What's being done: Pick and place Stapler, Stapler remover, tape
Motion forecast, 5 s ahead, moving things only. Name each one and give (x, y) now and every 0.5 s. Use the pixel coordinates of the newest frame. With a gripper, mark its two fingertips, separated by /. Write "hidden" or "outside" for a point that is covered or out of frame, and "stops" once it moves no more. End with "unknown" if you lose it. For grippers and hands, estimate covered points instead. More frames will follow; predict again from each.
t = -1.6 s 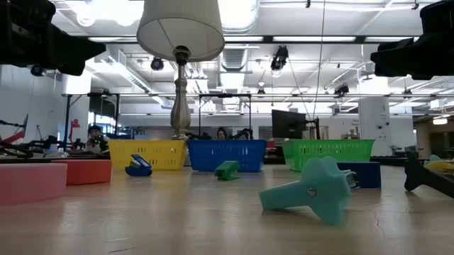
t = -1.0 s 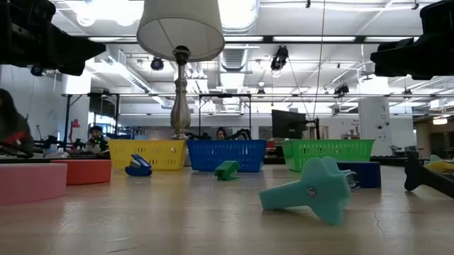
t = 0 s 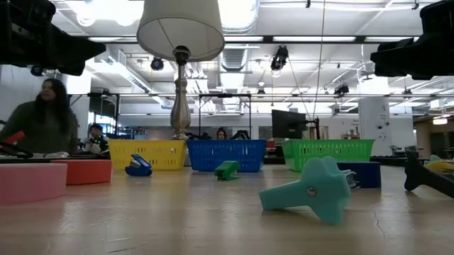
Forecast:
robot's left gripper: (102, 53)/(102, 53) (102, 53)/(102, 53) (102, 53)/(102, 53) (102, 53)/(102, 53) (102, 53)/(102, 53) (102, 54)/(102, 53) (102, 53)/(102, 53) (102, 53)/(102, 53) (103, 51)/(103, 51) (107, 49)/(104, 46) (122, 74)/(115, 66)
robot's right gripper: (373, 59)/(373, 59) (373, 59)/(373, 59) (373, 58)/(373, 58) (373, 59)/(373, 59) (373, 59)/(373, 59) (373, 59)/(373, 59) (373, 58)/(373, 58) (373, 59)/(373, 59) (373, 58)/(373, 58) (356, 30)/(356, 30) (362, 3)/(362, 3)

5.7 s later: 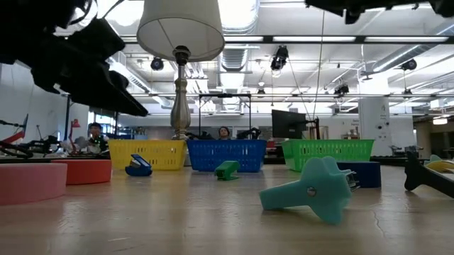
blue stapler: (139, 166) (139, 166) (139, 166) (141, 163) (153, 147) (164, 129) hidden hidden hidden hidden hidden
robot's left gripper: (147, 111)/(141, 110) (157, 140)/(151, 143) (155, 143)/(149, 147) (149, 154)/(142, 157) (143, 172)/(139, 175) (168, 126)/(168, 127) (149, 146)/(151, 148) (148, 154)/(150, 157) (158, 139)/(161, 141) (194, 101)/(196, 98) (212, 95)/(215, 88)
robot's right gripper: (302, 5)/(302, 5) (287, 27)/(287, 27) (287, 34)/(287, 35) (279, 48)/(279, 50) (278, 53)/(278, 55) (278, 54)/(278, 56) (278, 54)/(278, 56) (278, 54)/(278, 56) (277, 67)/(276, 68) (275, 82)/(274, 82) (272, 94)/(268, 90)

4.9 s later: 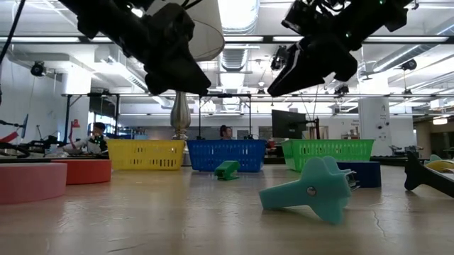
green stapler: (227, 170) (226, 170) (225, 171) (224, 168) (223, 156) hidden hidden hidden hidden hidden hidden
robot's left gripper: (207, 92)/(210, 86) (216, 143)/(222, 139) (231, 156)/(242, 151) (223, 168)/(234, 166) (220, 170)/(223, 169) (188, 112)/(191, 113) (139, 116)/(142, 118) (134, 141)/(137, 142) (136, 139)/(142, 142) (173, 98)/(178, 98) (176, 93)/(180, 91)
robot's right gripper: (272, 95)/(269, 92) (271, 87)/(268, 85) (271, 85)/(269, 83) (271, 85)/(269, 83) (271, 85)/(269, 83) (271, 85)/(269, 82) (271, 85)/(268, 82) (271, 84)/(268, 82) (271, 85)/(268, 82) (271, 85)/(269, 83) (296, 97)/(294, 102)

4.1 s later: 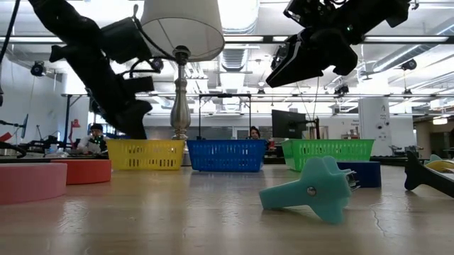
robot's left gripper: (140, 135)/(146, 139) (179, 92)/(183, 90) (174, 98)/(177, 96) (180, 93)/(184, 89) (188, 83)/(192, 79) (193, 75)/(197, 72) (198, 66)/(202, 62) stops
robot's right gripper: (271, 84)/(268, 82) (271, 85)/(269, 83) (313, 106)/(312, 112) (386, 123)/(390, 129) (422, 138)/(430, 142) (449, 155)/outside outside outside (447, 177)/outside (440, 179)/(448, 178) (422, 176)/(428, 175)

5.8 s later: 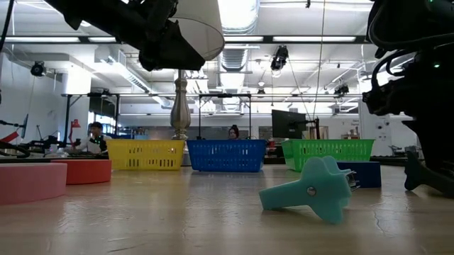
yellow stapler: hidden hidden (319, 104) (302, 83) (295, 79) (294, 80) (287, 94) (260, 119) (208, 101) (177, 110) hidden
robot's left gripper: (198, 67)/(202, 63) (215, 64)/(213, 57) (253, 93)/(253, 88) (276, 84)/(276, 77) (291, 80)/(292, 71) (292, 77)/(292, 73) (284, 94)/(285, 91) (258, 113)/(259, 112) (200, 91)/(202, 92) (157, 126)/(160, 127) (152, 138)/(155, 138)
robot's right gripper: (438, 179)/(440, 179) (413, 165)/(413, 166) (315, 99)/(313, 101) (307, 88)/(305, 91) (301, 87)/(299, 90) (301, 88)/(299, 91) (301, 88)/(299, 93) (311, 98)/(307, 103) (311, 98)/(307, 103) (310, 98)/(306, 103) (307, 101)/(303, 105)

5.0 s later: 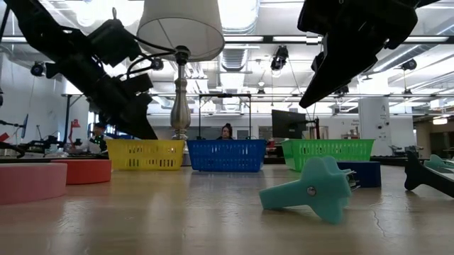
robot's left gripper: (152, 138)/(155, 138) (150, 138)/(156, 139) (185, 103)/(188, 97) (197, 65)/(194, 56) (222, 46)/(218, 34) (283, 64)/(278, 48) (327, 101)/(323, 84) (341, 160)/(347, 152) (327, 180)/(333, 176) (320, 188)/(321, 188) (297, 129)/(298, 130)
robot's right gripper: (307, 101)/(303, 105) (307, 101)/(303, 105) (308, 102)/(304, 106) (310, 105)/(306, 109) (310, 105)/(306, 109) (310, 105)/(306, 109) (311, 109)/(308, 112) (329, 131)/(325, 132) stops

